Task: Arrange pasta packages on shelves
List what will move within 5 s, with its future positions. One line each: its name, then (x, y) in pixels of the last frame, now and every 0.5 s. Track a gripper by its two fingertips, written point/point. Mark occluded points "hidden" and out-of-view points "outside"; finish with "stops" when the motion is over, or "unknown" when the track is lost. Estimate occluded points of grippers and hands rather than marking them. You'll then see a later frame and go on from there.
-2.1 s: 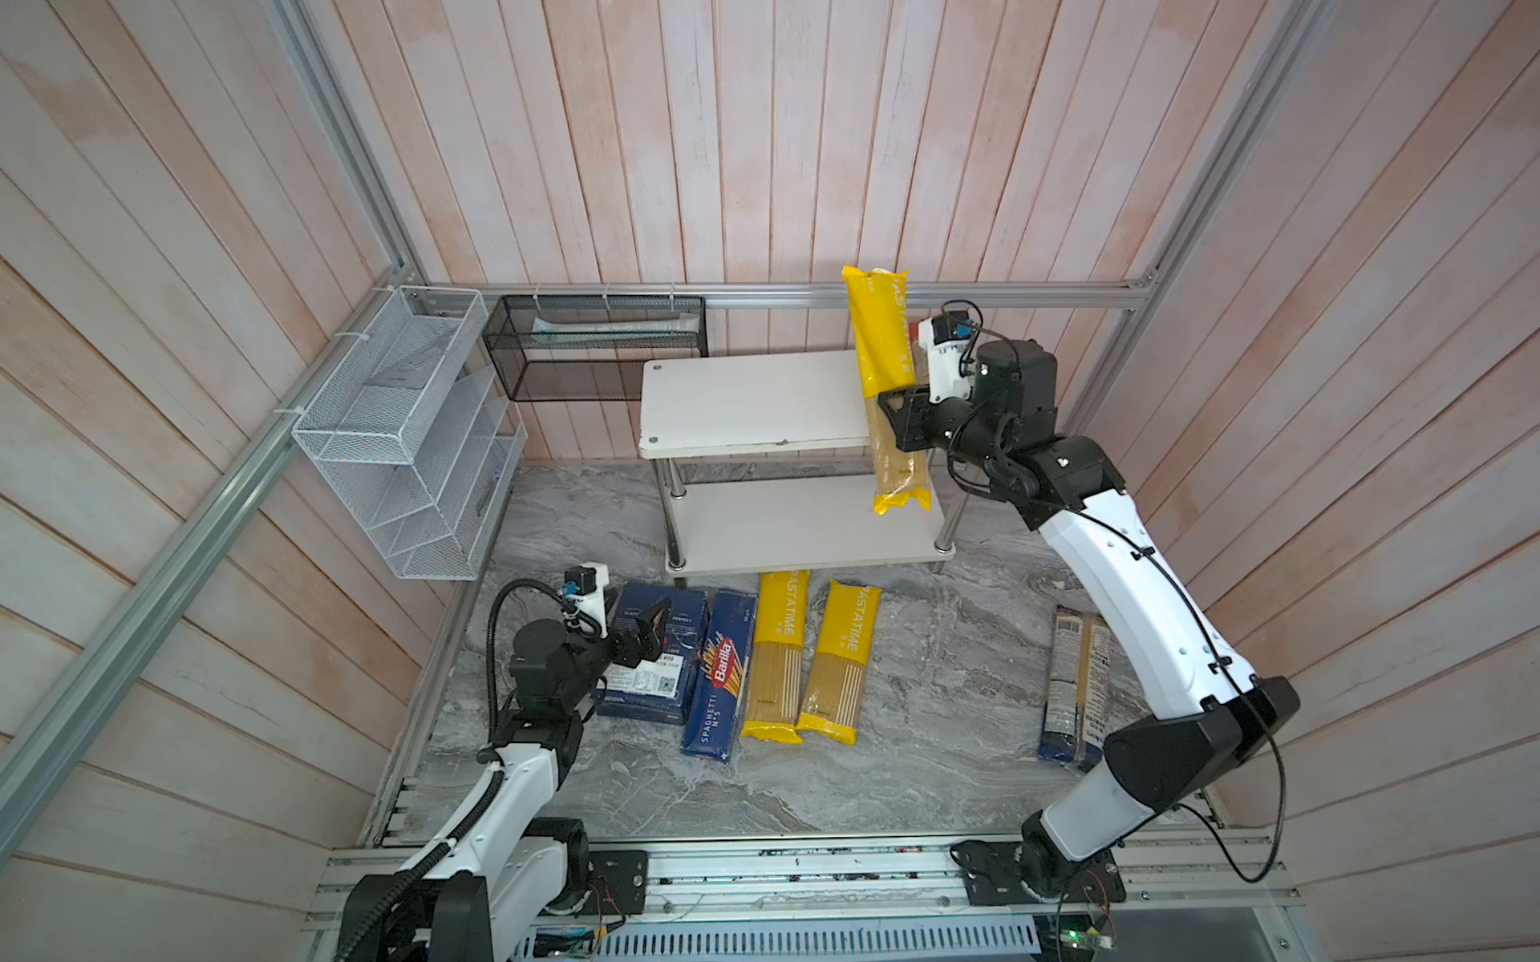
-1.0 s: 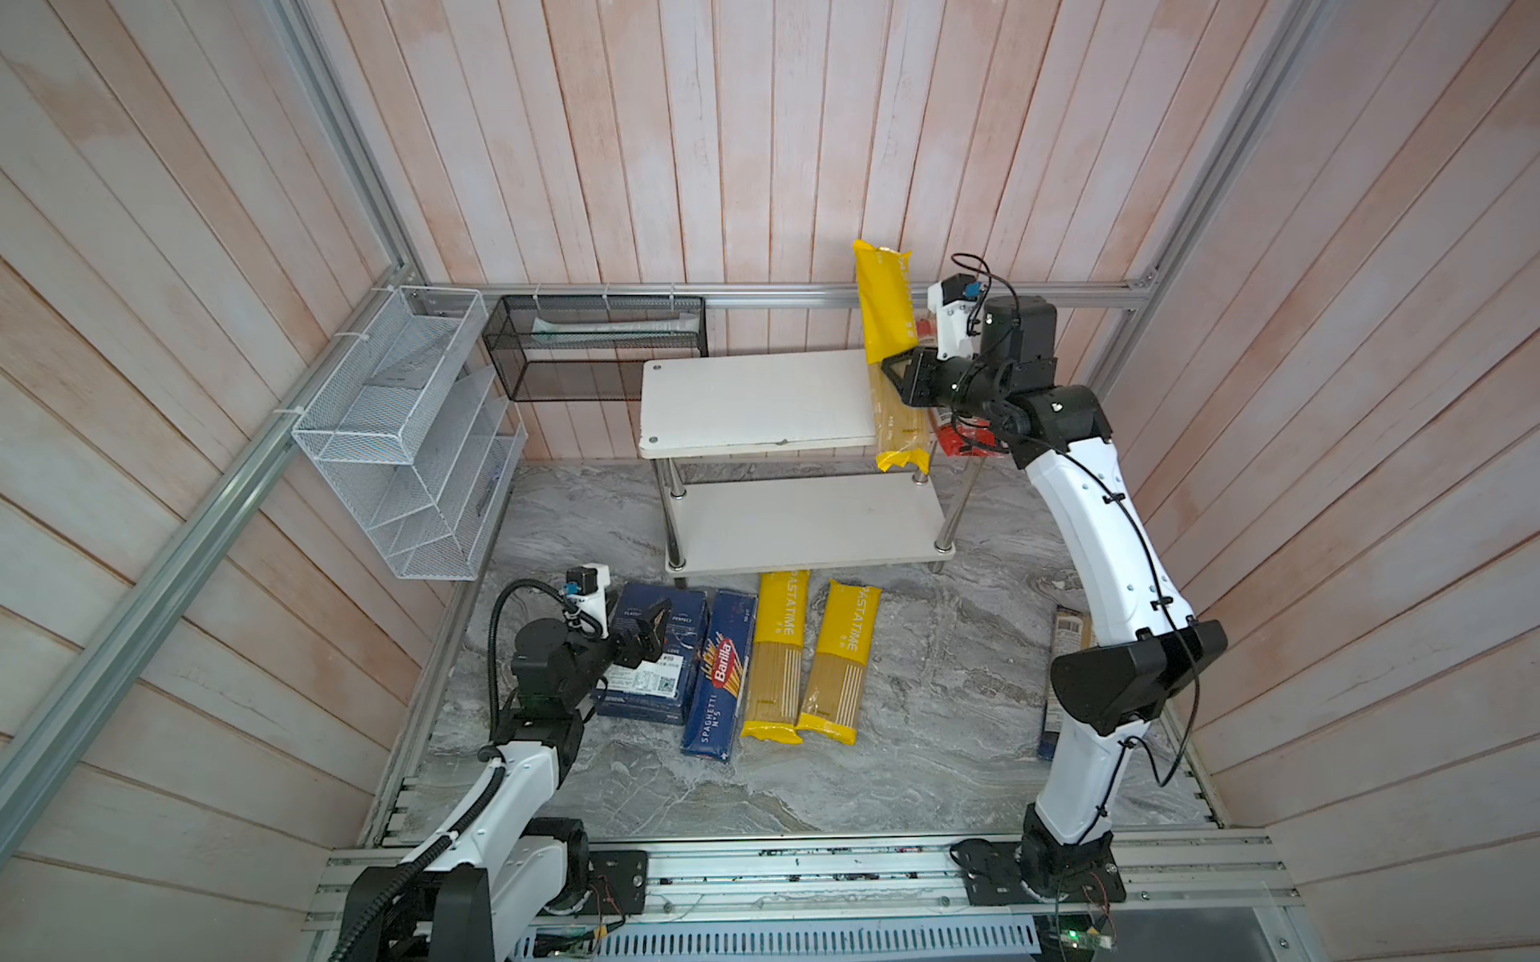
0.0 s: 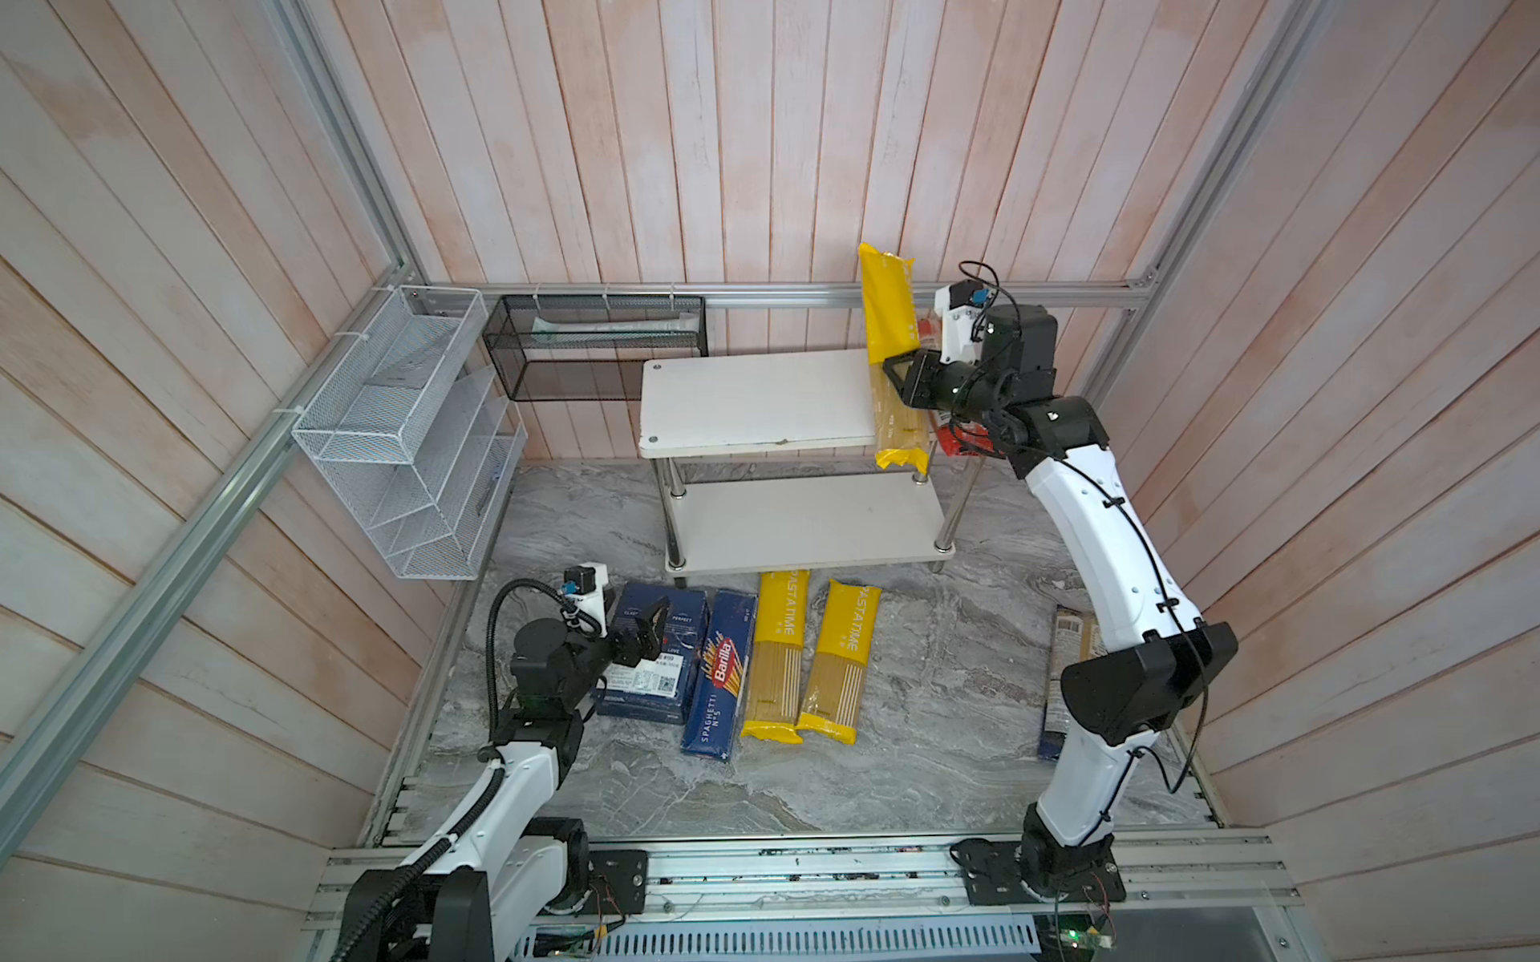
yellow spaghetti bag: (895, 363) (881, 399) stops
robot's right gripper: (883, 364)/(895, 366) (881, 351)/(901, 353) (909, 400)/(929, 394) (886, 484)/(902, 476) (881, 488)/(897, 479) (865, 489)/(880, 480) (847, 488)/(861, 479) (904, 499)/(922, 489) (886, 494)/(902, 485) (865, 474)/(880, 465) (858, 492)/(872, 481)

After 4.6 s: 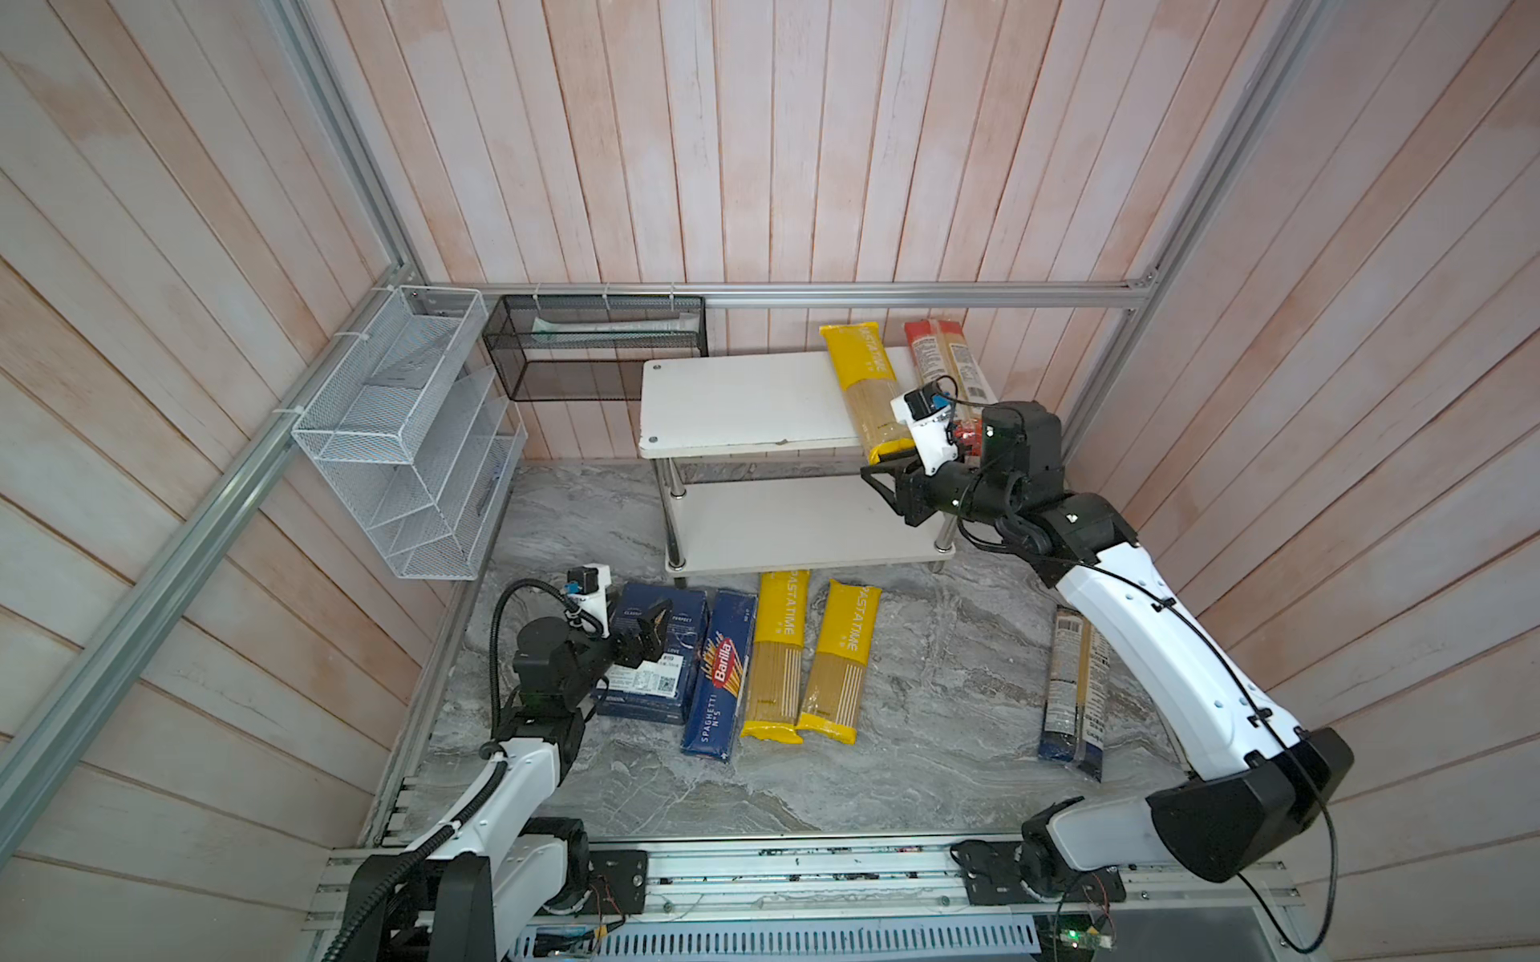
clear and navy spaghetti bag: (1076, 690) (1076, 690) (1076, 690) (1076, 690) (1076, 690) (1076, 690) (1076, 690) (1076, 690) (1074, 690) (1057, 685) (1030, 681)
robot's left gripper: (620, 595)/(670, 603) (633, 595)/(680, 608) (648, 618)/(690, 628) (641, 614)/(685, 621) stops
robot's right gripper: (862, 472)/(876, 463) (859, 515)/(872, 504) (916, 592)/(941, 593) (1007, 609)/(1049, 641) (1069, 613)/(1106, 657) (1097, 642)/(1127, 691) (1083, 652)/(1114, 699) (1089, 645)/(1119, 691) (1078, 638)/(1106, 681) (1054, 630)/(1082, 667) (1013, 624)/(1044, 655)

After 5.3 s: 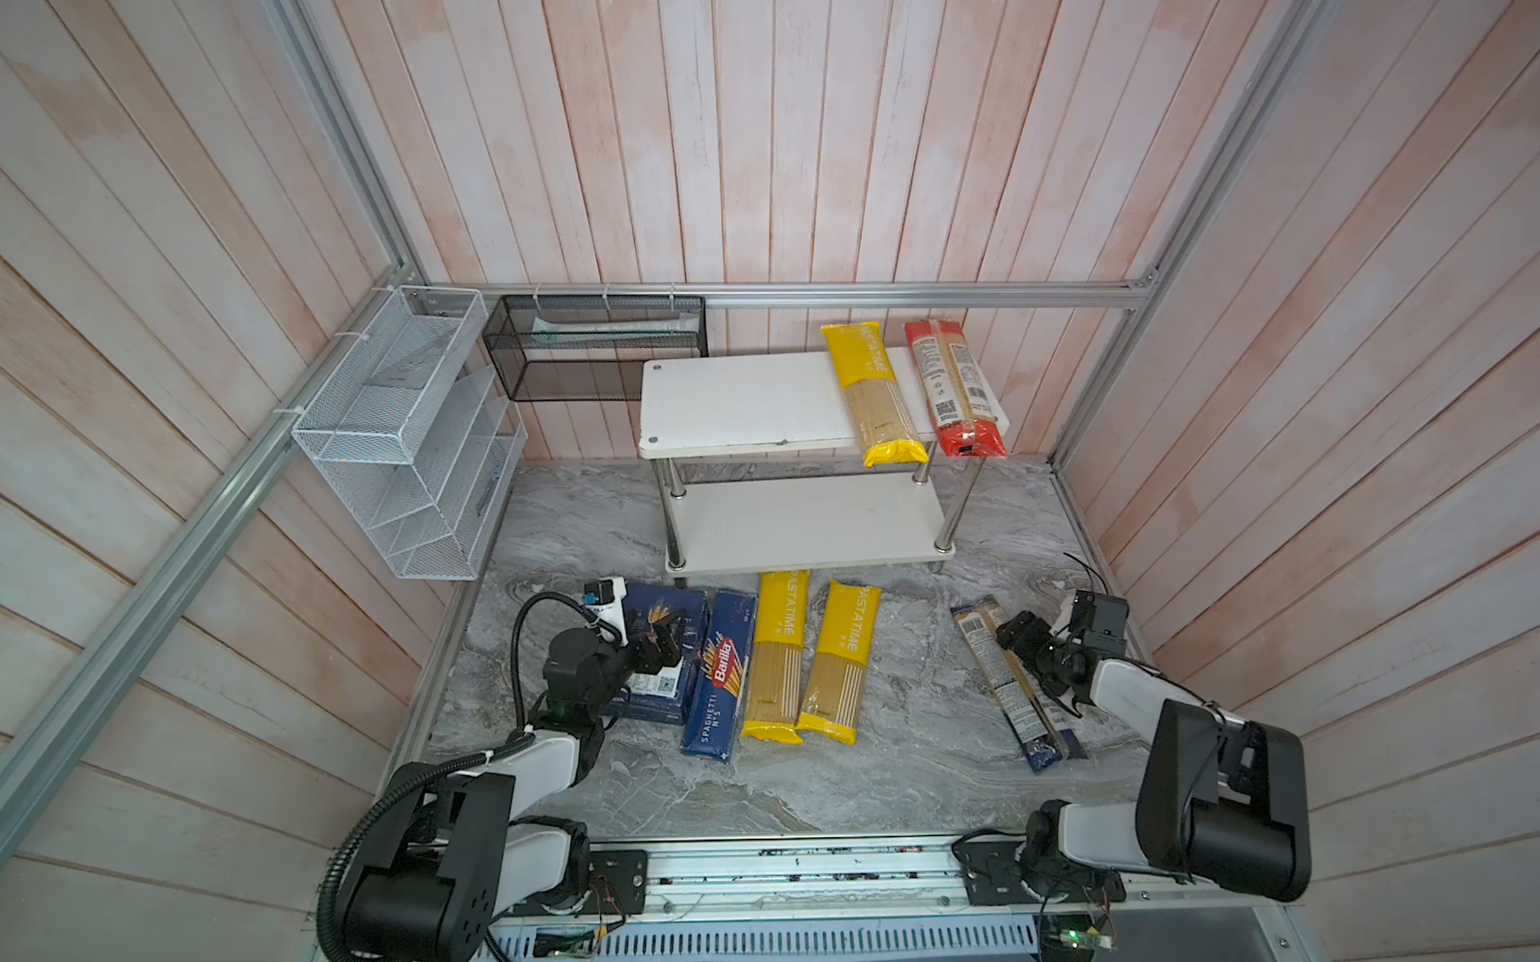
clear and navy spaghetti bag: (1015, 683) (995, 685) (965, 691) (949, 696) (948, 697) (948, 697) (900, 688) stops
robot's right gripper: (999, 632)/(1031, 663) (988, 642)/(1019, 674) (948, 647)/(982, 673) (916, 660)/(961, 671) (906, 673)/(954, 673) (907, 672)/(954, 674) (878, 656)/(921, 666) (865, 675)/(915, 680) (873, 680)/(924, 683) (875, 680)/(918, 682) (883, 679)/(909, 681)

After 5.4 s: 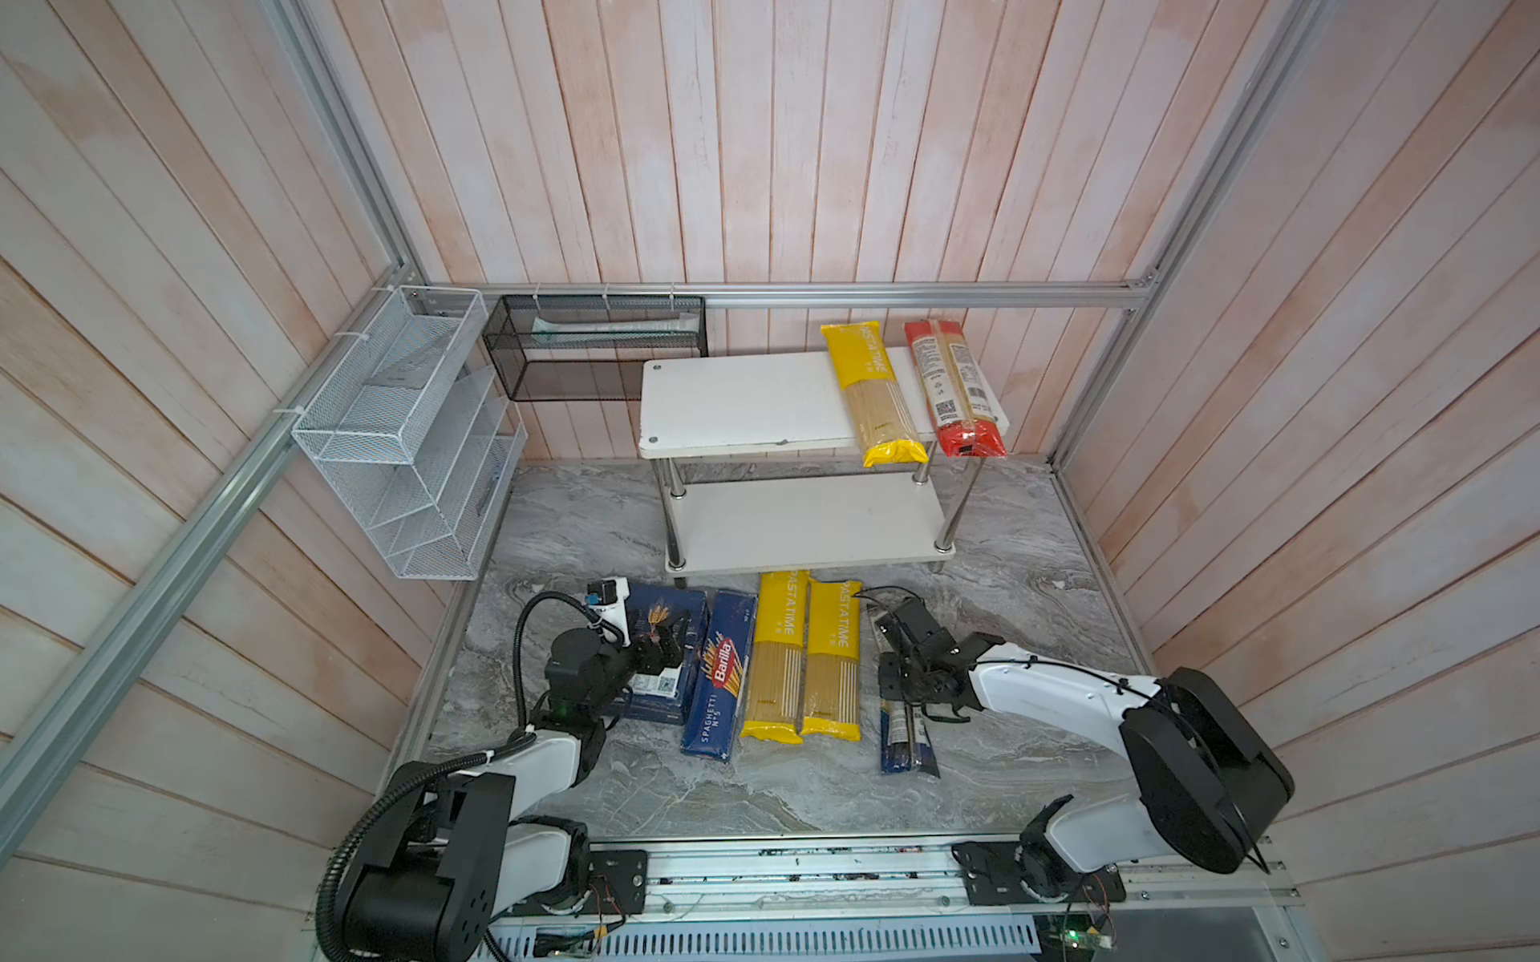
clear and navy spaghetti bag: (902, 688) (907, 688) (901, 663) (877, 635) (848, 606) (831, 569) (822, 528) (817, 463) (812, 400) (812, 373) (815, 372)
robot's right gripper: (886, 680)/(909, 681) (893, 678)/(911, 679) (886, 643)/(902, 643) (862, 625)/(875, 623) (834, 600)/(846, 595) (821, 575)/(832, 568) (809, 534)/(821, 527) (801, 451)/(815, 446) (801, 390)/(815, 387) (800, 369)/(813, 368) (803, 367)/(815, 366)

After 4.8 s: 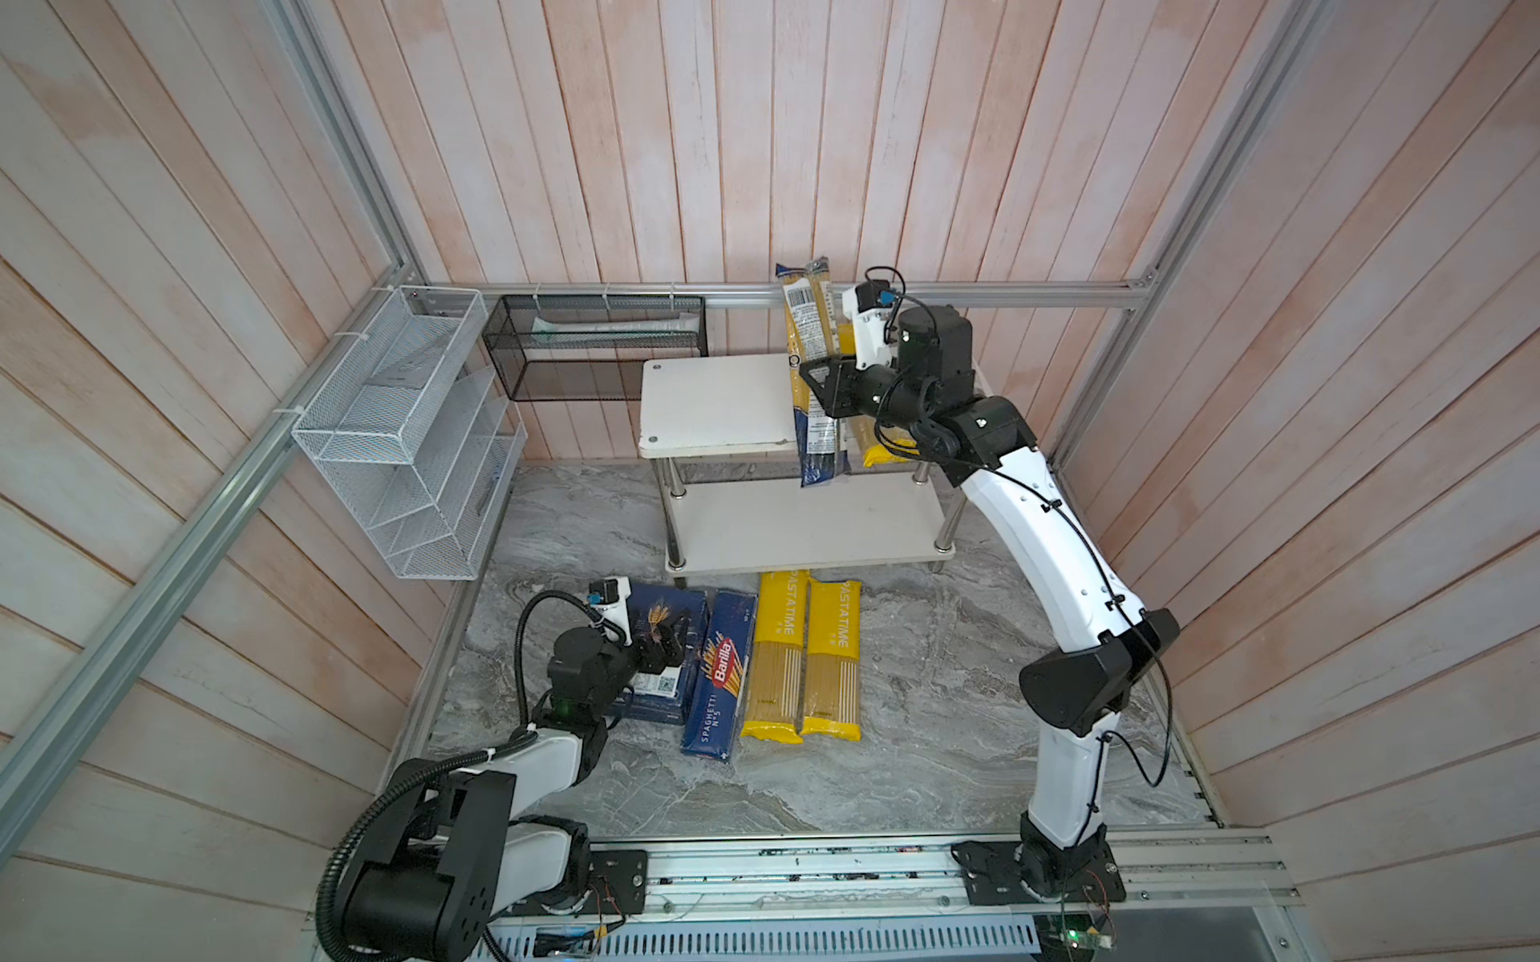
robot's right gripper: (802, 368)/(814, 367) (803, 365)/(815, 365) (808, 361)/(824, 363) (806, 361)/(827, 364) (812, 347)/(836, 347) (804, 454)/(828, 440) (810, 496)/(832, 480) (795, 490)/(817, 474) (776, 473)/(798, 457) (751, 496)/(771, 476) (765, 547)/(786, 527)

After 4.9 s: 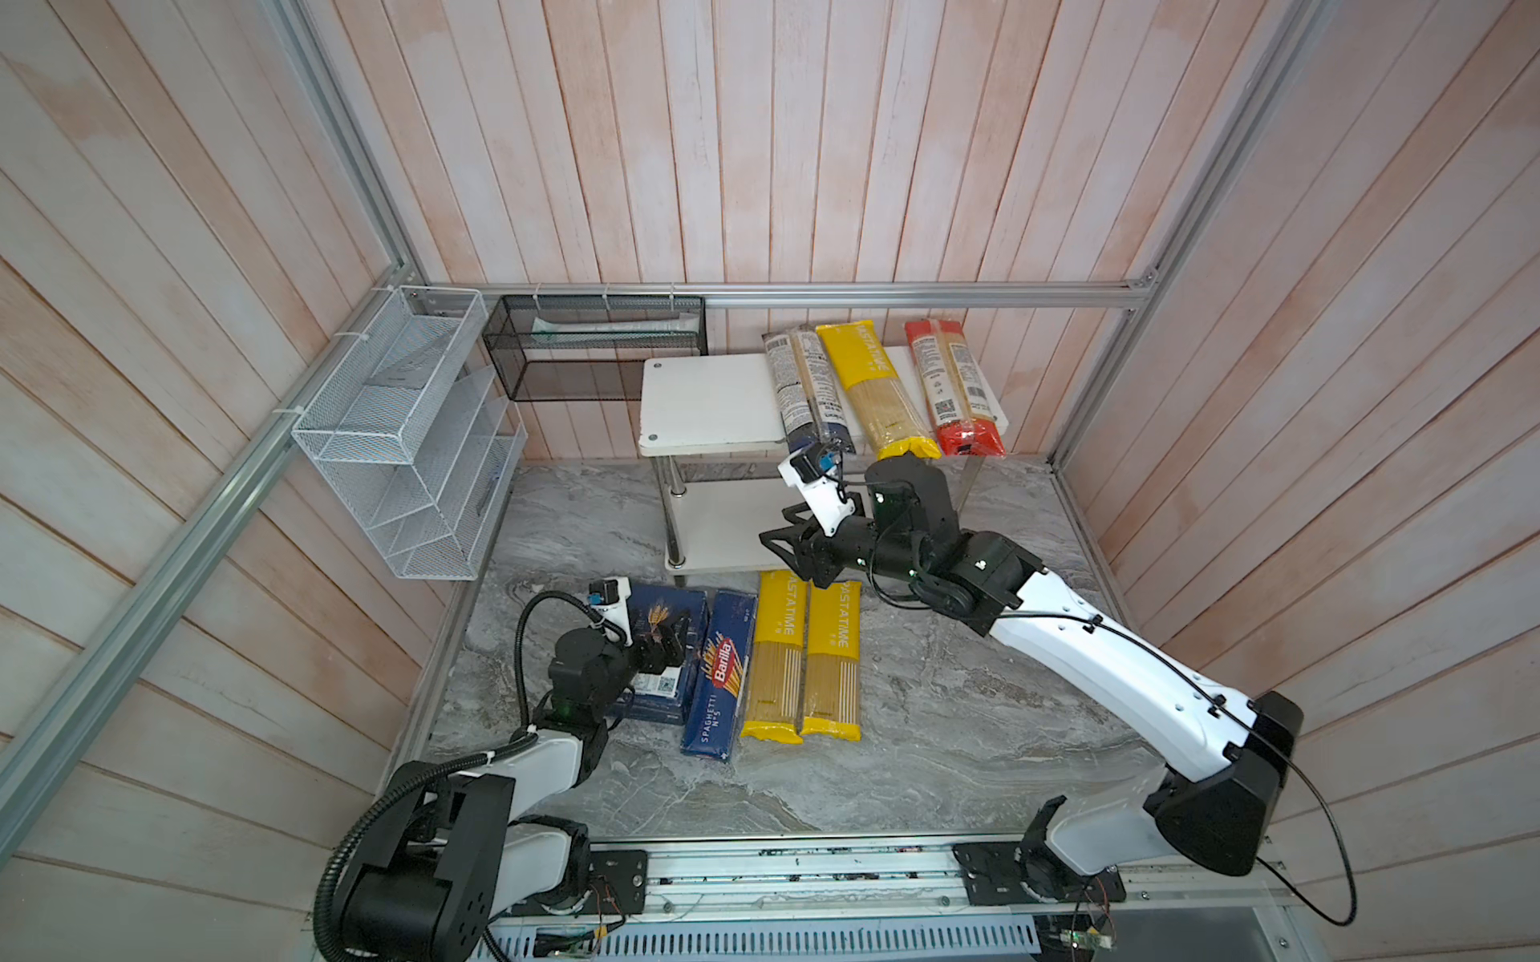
yellow spaghetti bag: (833, 659) (833, 659) (833, 659) (833, 659) (833, 659) (833, 659) (833, 659) (847, 661) (869, 664) stops
robot's right gripper: (761, 539)/(782, 518) (787, 605)/(810, 588) (830, 643)/(859, 636) (832, 639)/(861, 637) (817, 653)/(847, 649) (814, 656)/(843, 652) (815, 655)/(845, 651) (831, 660)/(862, 657) (863, 655)/(898, 652) (842, 659)/(895, 645) (841, 679)/(892, 662)

